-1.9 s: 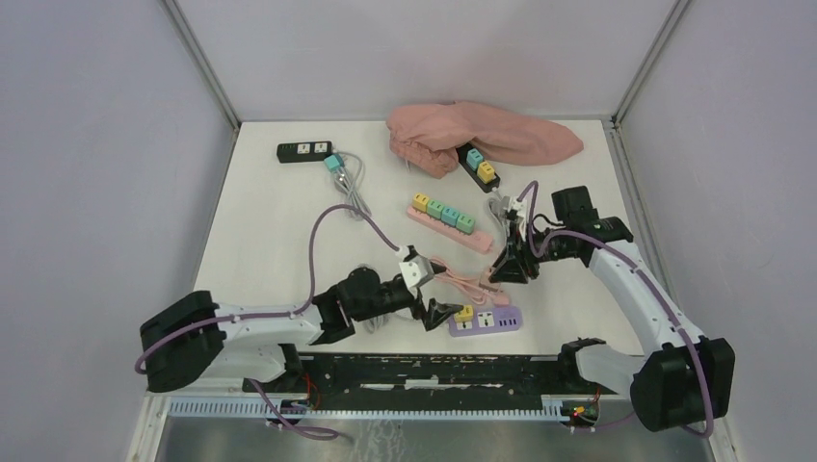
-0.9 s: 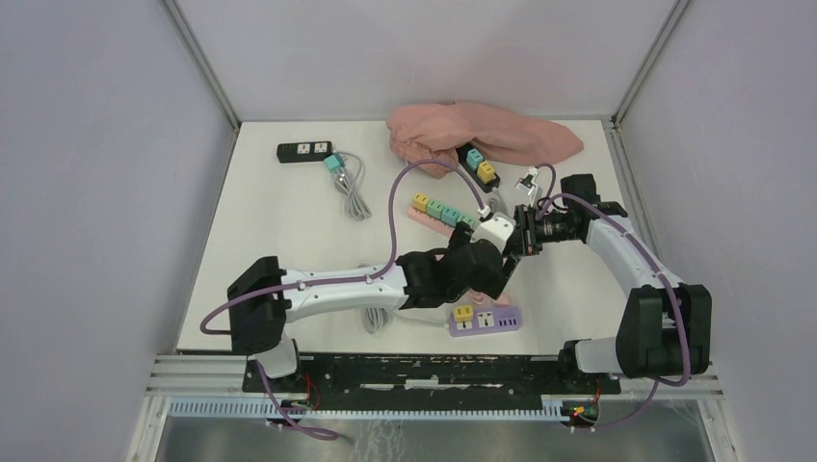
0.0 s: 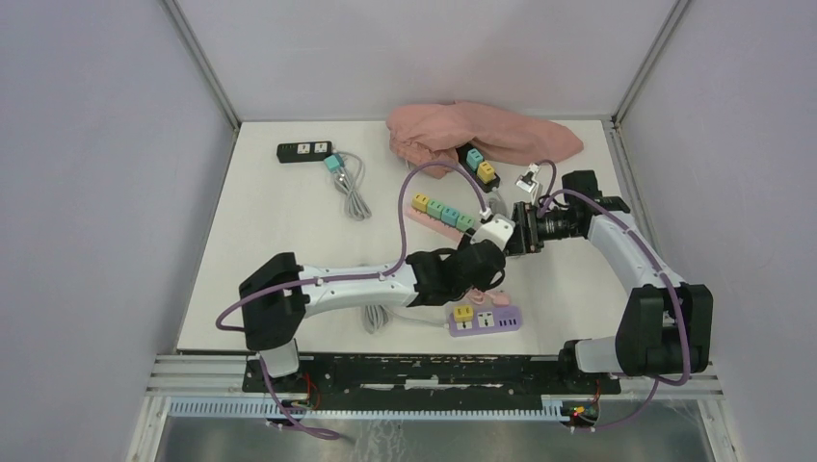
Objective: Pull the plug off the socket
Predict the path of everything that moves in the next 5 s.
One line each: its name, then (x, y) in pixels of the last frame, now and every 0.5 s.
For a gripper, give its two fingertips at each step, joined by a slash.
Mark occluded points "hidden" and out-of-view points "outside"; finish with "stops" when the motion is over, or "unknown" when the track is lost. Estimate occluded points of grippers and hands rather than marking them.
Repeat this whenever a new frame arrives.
robot's left gripper: (473, 257)/(489, 267) (348, 213)/(364, 209) (305, 200)/(313, 188) (302, 195)/(315, 174) (314, 188)/(331, 169) (371, 216)/(387, 235) (394, 248)/(405, 271) (429, 298)/(440, 336) (448, 296)/(458, 331) (466, 302)/(471, 320) (469, 308)/(472, 318)
robot's right gripper: (488, 253)/(496, 252) (495, 252)/(504, 248) (497, 251)/(507, 247) (500, 252)/(509, 247) (509, 263)/(518, 246) (514, 288)/(520, 253) (516, 296)/(520, 258) (519, 309)/(519, 269) (511, 327)/(503, 291) stops

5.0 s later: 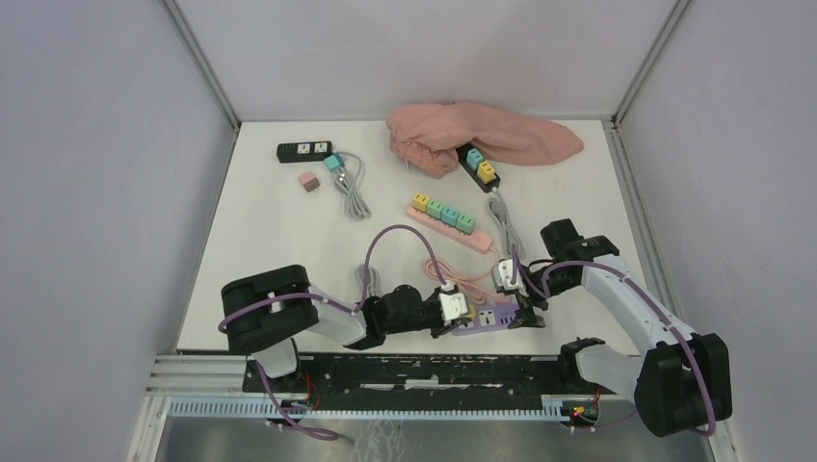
yellow cube plug: (466, 313) (457, 304) (448, 294) (428, 255) (430, 224) (439, 201) (431, 200) (423, 199) (414, 199) (396, 205) (376, 213)
purple power strip: (488, 318) (483, 310) (478, 299) (459, 257) (460, 217) (468, 187) (475, 187) (481, 187) (486, 188) (484, 191) (478, 202)
purple strip's coiled grey cable: (371, 299) (370, 299) (366, 300) (368, 299) (396, 293) (433, 279) (437, 279) (439, 280) stops
robot's left gripper: (469, 308)/(472, 318) (462, 299)/(466, 309) (453, 289)/(457, 298) (428, 257)/(432, 264) (433, 216)/(436, 216) (443, 198)/(444, 196) (454, 201)/(454, 198) (453, 200)/(453, 198) (419, 198)/(420, 195) (398, 202)/(399, 199) (375, 208)/(381, 205)
robot's right gripper: (507, 327)/(497, 292) (502, 318)/(493, 280) (498, 312)/(493, 274) (500, 277)/(505, 246) (468, 243)/(476, 226) (458, 207)/(465, 206) (460, 204)/(464, 204) (462, 205)/(464, 206) (467, 205)/(469, 205) (466, 208)/(468, 208) (464, 222)/(467, 219)

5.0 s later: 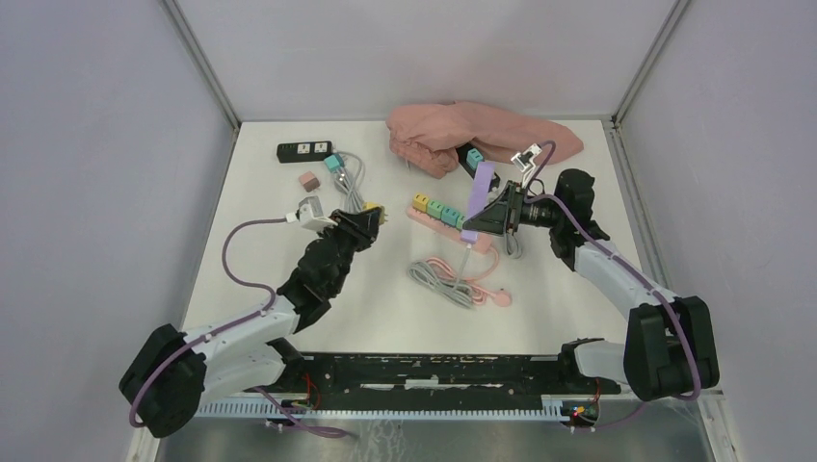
yellow cube plug: (374, 213) hidden hidden hidden (315, 203) hidden (314, 203) stops
purple power strip: (477, 203) (477, 209) (476, 214) (476, 214) (477, 214) (478, 215) (481, 220) (482, 225) (483, 230) stops
robot's left gripper: (371, 211)/(377, 207) (318, 219)/(324, 212) (309, 212)/(313, 203) (309, 205)/(313, 196) (306, 212)/(315, 189) (323, 220)/(335, 195) (372, 225)/(386, 217) (412, 234)/(418, 244) (442, 227)/(447, 244) (473, 217)/(482, 236) (481, 215)/(491, 231)
robot's right gripper: (464, 223)/(468, 219) (466, 235)/(469, 230) (466, 236)/(470, 231) (466, 236)/(470, 231) (467, 236)/(470, 231) (469, 237)/(472, 231) (472, 242)/(474, 235) (474, 249)/(474, 241) (477, 257)/(474, 245) stops

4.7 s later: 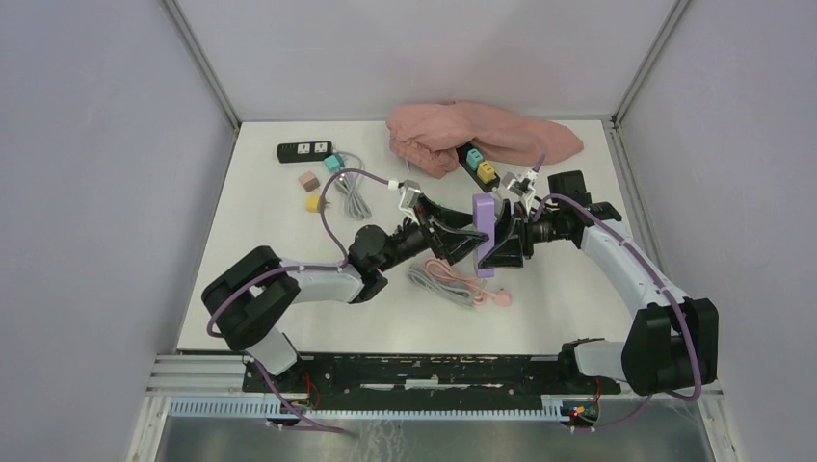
purple power strip: (485, 235) (487, 234) (489, 234) (427, 208) (363, 185) (300, 167) (268, 179) (257, 196) (260, 208) (259, 212) (257, 216)
purple strip's coiled grey cable: (442, 285) (442, 285) (442, 285) (437, 286) (409, 273) (363, 248) (342, 236) (332, 231) stops
robot's left gripper: (477, 217)/(488, 235) (488, 217)/(494, 229) (492, 217)/(497, 228) (438, 201)/(446, 209) (348, 168)/(359, 167) (286, 162)/(297, 151) (252, 178)/(257, 162) (250, 201)/(251, 182) (260, 220)/(261, 202) (264, 226)/(266, 195) (265, 227)/(268, 195)

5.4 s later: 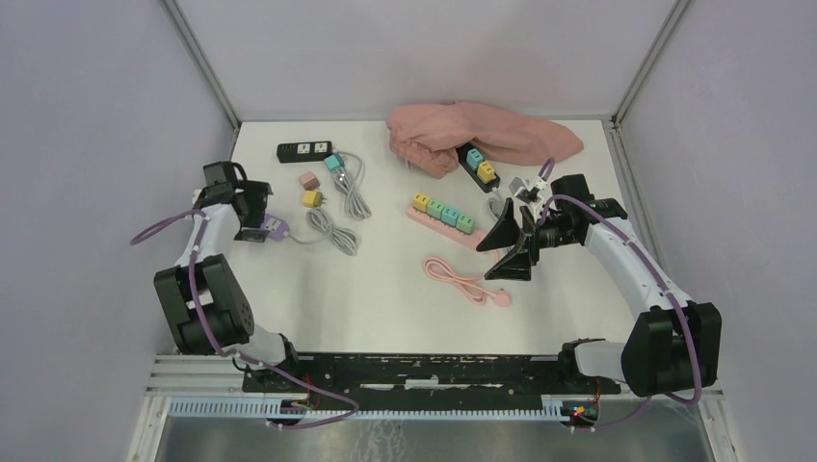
black power strip with teal and yellow plugs: (477, 166) (477, 166) (477, 166) (477, 166) (477, 166) (477, 166) (477, 166) (477, 166) (510, 159) (535, 168) (500, 269)
black strip's coiled grey cable: (506, 226) (506, 226) (506, 226) (506, 226) (506, 226) (506, 226) (506, 226) (506, 226) (537, 223) (564, 230) (548, 294)
robot's left gripper: (267, 230)/(270, 196) (269, 232)/(273, 197) (288, 207)/(298, 178) (369, 210)/(384, 209) (398, 222)/(417, 225) (378, 194)/(404, 196) (324, 192)/(360, 202) (314, 208)/(351, 217) (314, 207)/(351, 216) (322, 205)/(357, 220) (358, 226)/(382, 242)
robot's right gripper: (485, 274)/(477, 248) (487, 272)/(480, 246) (493, 266)/(488, 239) (509, 258)/(512, 229) (526, 249)/(535, 228) (517, 209)/(540, 191) (477, 177)/(501, 161) (478, 180)/(495, 171) (498, 184)/(512, 176) (543, 177)/(556, 163) (514, 292)/(513, 273)

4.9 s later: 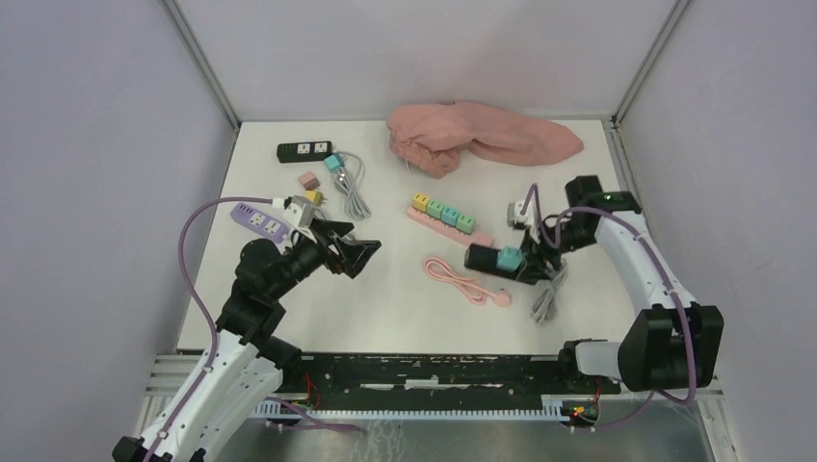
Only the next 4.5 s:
black power strip with teal and yellow plugs: (503, 263) (483, 314) (462, 325) (460, 322) (461, 321) (463, 320) (463, 320) (462, 320) stops
black strip's coiled grey cable: (549, 294) (545, 300) (533, 304) (531, 300) (530, 297) stops
robot's left gripper: (354, 225)/(379, 240) (387, 231)/(403, 248) (393, 242)/(408, 259) (401, 261)/(413, 282) (446, 305)/(454, 342) (455, 307)/(464, 342) (464, 313)/(469, 332) (466, 314)/(469, 326) (460, 313)/(464, 325) (459, 309)/(463, 320)
robot's right gripper: (516, 275)/(517, 257) (500, 322)/(494, 302) (480, 331)/(474, 312) (483, 330)/(475, 298) (498, 321)/(490, 286) (499, 320)/(491, 284) (501, 326)/(491, 290) (499, 331)/(486, 294) (486, 331)/(471, 294) (482, 326)/(470, 296)

